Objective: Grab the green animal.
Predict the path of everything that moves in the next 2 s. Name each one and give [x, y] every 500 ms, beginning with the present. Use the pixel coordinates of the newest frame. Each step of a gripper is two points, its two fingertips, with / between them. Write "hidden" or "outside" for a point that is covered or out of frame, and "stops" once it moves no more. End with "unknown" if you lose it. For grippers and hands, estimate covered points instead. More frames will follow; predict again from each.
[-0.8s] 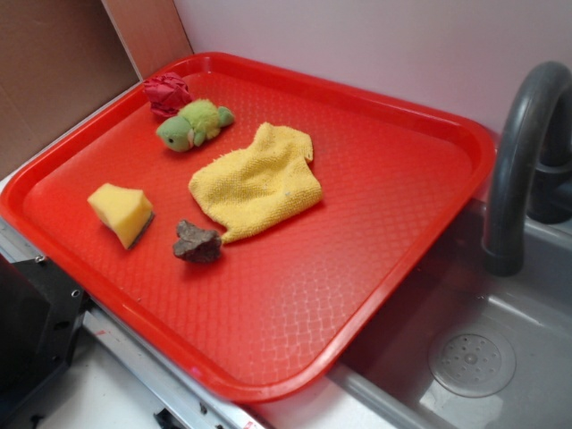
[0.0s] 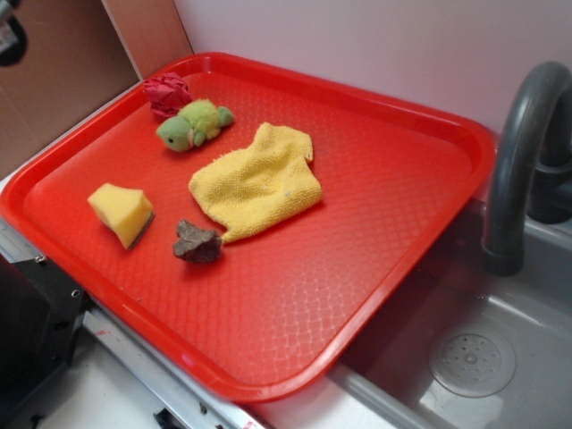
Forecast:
green plush turtle: [194, 124] [194, 124] [194, 124] [195, 122] [204, 105]
crumpled red paper ball: [168, 95] [168, 95] [168, 95] [168, 95] [191, 75]
robot's right gripper: outside/[15, 49] [62, 61]/[109, 79] [120, 83]/[163, 103] [167, 112]/[206, 131] [197, 124]/[220, 134]

